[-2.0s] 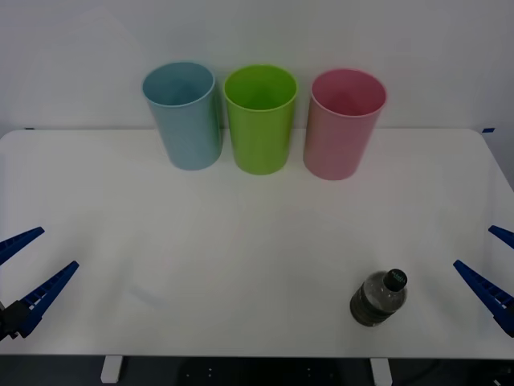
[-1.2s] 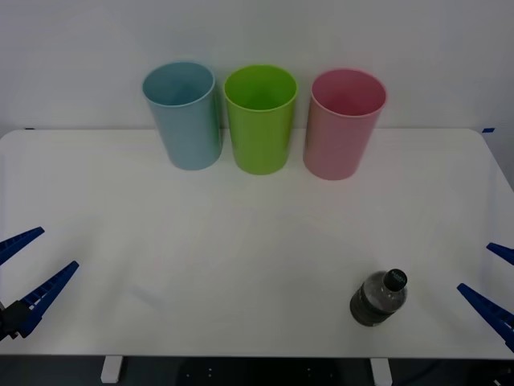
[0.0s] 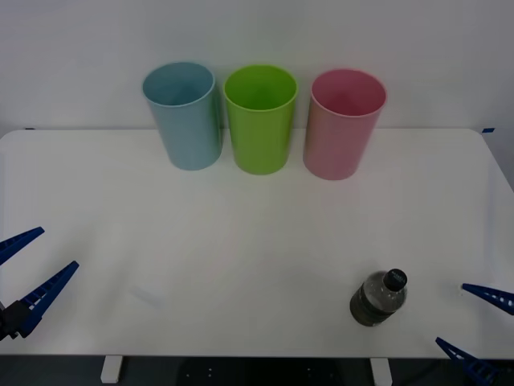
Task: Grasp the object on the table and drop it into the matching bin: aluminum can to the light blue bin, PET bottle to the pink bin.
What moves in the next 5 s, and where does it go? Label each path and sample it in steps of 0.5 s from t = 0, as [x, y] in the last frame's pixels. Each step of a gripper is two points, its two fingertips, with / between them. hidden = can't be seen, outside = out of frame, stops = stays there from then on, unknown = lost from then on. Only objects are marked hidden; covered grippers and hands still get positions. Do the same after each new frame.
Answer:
PET bottle with black cap: [378, 298] [378, 298] [378, 298] [378, 298] [378, 298] [378, 298] [378, 296] [387, 277] [396, 258] [412, 220] [430, 176]
right gripper: [463, 285]/[437, 339] [435, 286]/[410, 336] [413, 283]/[386, 330] [389, 280]/[362, 328] [373, 274]/[345, 320] [371, 274]/[344, 314] [368, 281]/[351, 301] [377, 264]/[359, 282] [386, 246]/[367, 264] [397, 208]/[378, 226] [409, 163]/[390, 181]

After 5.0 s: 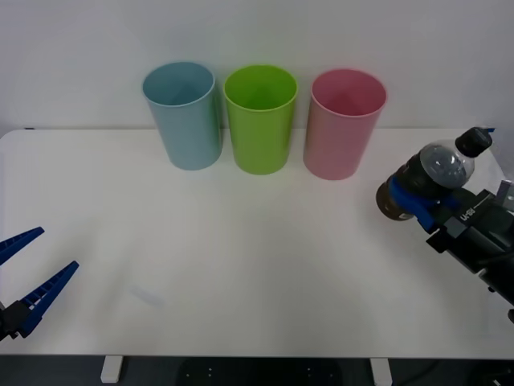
PET bottle with black cap: [430, 176] [444, 132] [442, 90] [419, 57] [391, 40] [368, 39] [362, 34] [336, 111] [330, 130] stops
right gripper: [409, 163]/[390, 181] [421, 126]/[401, 143] [419, 92]/[400, 108] [403, 62]/[384, 74] [381, 47]/[362, 57] [362, 47]/[342, 55] [359, 42]/[335, 51] [368, 37]/[330, 49] [379, 45]/[339, 59] [388, 66]/[352, 85] [394, 110]/[365, 138]

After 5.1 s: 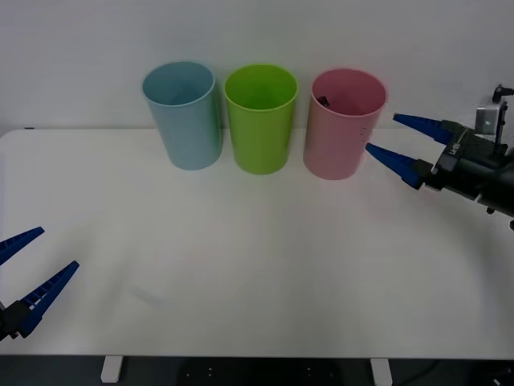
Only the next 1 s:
right gripper: [394, 117]/[367, 146] [407, 160]/[378, 198] [420, 201]/[387, 245]

